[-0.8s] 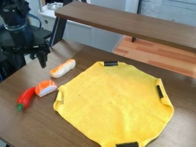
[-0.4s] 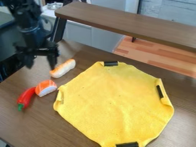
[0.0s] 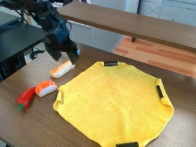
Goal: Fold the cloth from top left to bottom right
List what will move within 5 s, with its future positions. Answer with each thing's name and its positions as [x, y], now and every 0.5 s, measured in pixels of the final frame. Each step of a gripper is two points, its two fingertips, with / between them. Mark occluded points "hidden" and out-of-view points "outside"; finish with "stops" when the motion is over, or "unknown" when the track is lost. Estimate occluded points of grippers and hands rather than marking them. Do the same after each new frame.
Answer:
yellow cloth with black-taped corners: [114, 103] [114, 103] [114, 103] [114, 103] [114, 103] [114, 103] [114, 103] [115, 107] [117, 111] [117, 116] [116, 122]
black robot gripper: [57, 60]/[74, 64] [73, 52]/[88, 59] [86, 49]/[99, 57] [92, 53]/[103, 62] [98, 55]/[108, 63] [105, 60]/[112, 65] [109, 68]/[111, 69] [114, 82]/[116, 83] [119, 95]/[122, 97] [119, 129]/[121, 130] outside

